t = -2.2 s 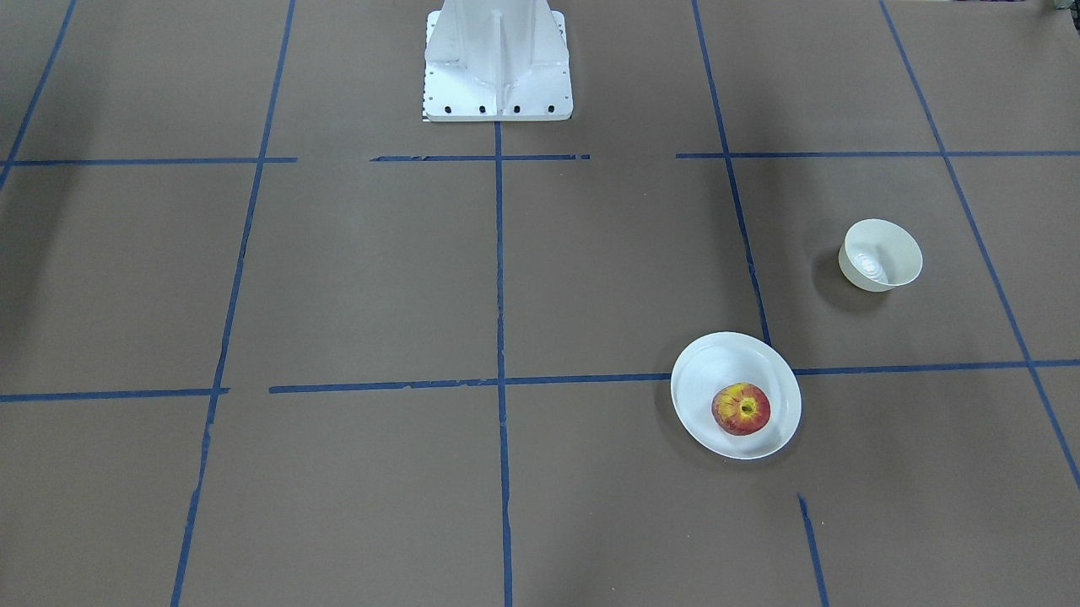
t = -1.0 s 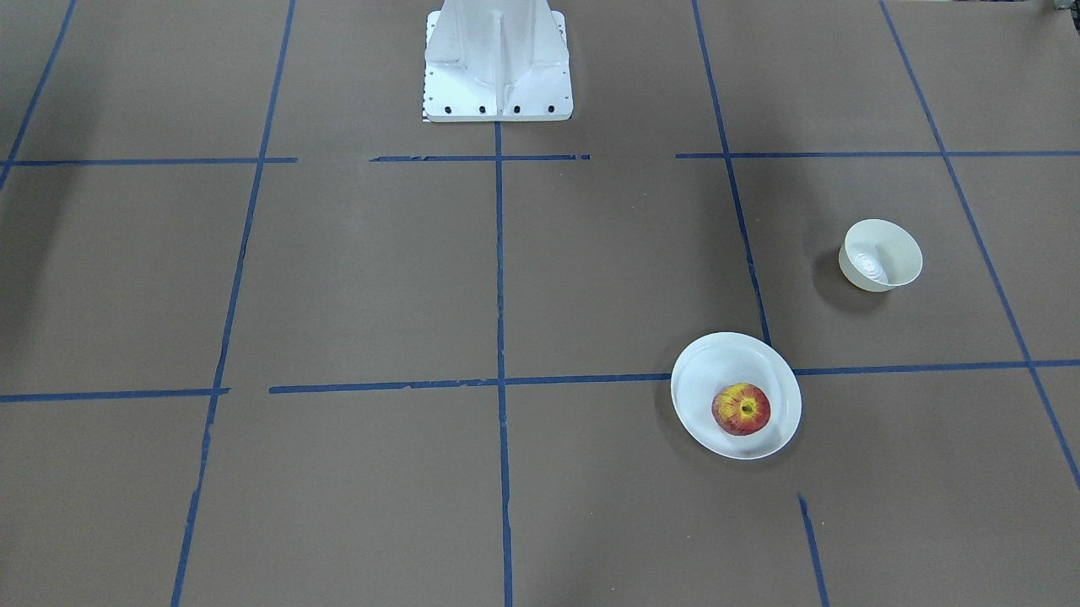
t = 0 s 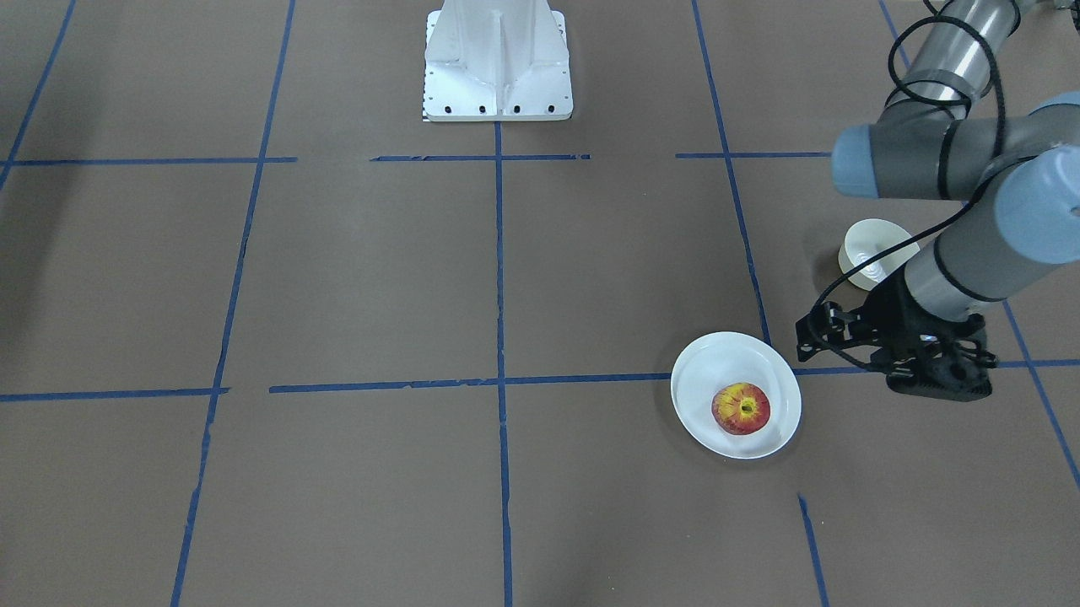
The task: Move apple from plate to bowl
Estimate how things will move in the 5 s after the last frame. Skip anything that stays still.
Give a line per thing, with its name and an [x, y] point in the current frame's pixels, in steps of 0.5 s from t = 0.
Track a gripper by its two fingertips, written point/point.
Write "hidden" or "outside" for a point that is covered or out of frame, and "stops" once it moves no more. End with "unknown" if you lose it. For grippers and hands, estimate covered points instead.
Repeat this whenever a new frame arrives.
red-yellow apple: [741, 408] [741, 408] [741, 408] [741, 408] [741, 408] [786, 390] [834, 371] [883, 352] [894, 318] [903, 283] [912, 248]
robot's left gripper: [871, 364]/[804, 355] [807, 408]/[741, 409] [779, 407]/[717, 413] [770, 408]/[711, 415] [763, 409]/[705, 415] [766, 417]/[719, 423] [799, 419]/[753, 423] [893, 364]/[841, 361] [952, 273]/[901, 268] [966, 241]/[920, 240] [923, 256]/[883, 255]

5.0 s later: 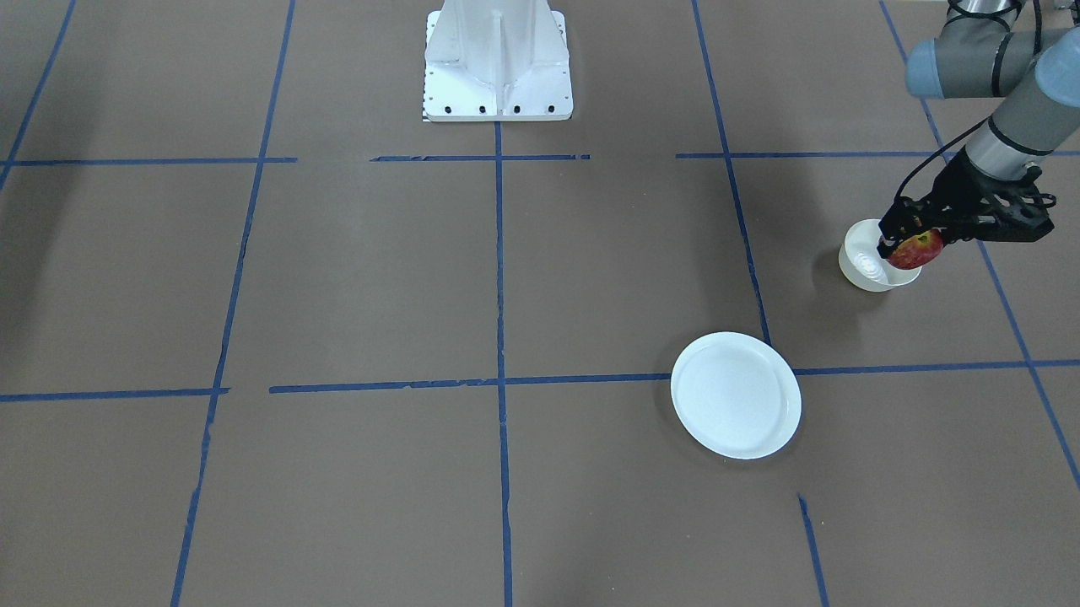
red-yellow apple: [913, 246] [901, 251] [889, 255] [881, 258] stops
robot's left gripper: [921, 256]/[881, 255] [906, 255]/[866, 256] [907, 254]/[867, 255] [915, 251]/[864, 253] [928, 238]/[875, 234] [1050, 228]/[986, 217] outside outside outside stops

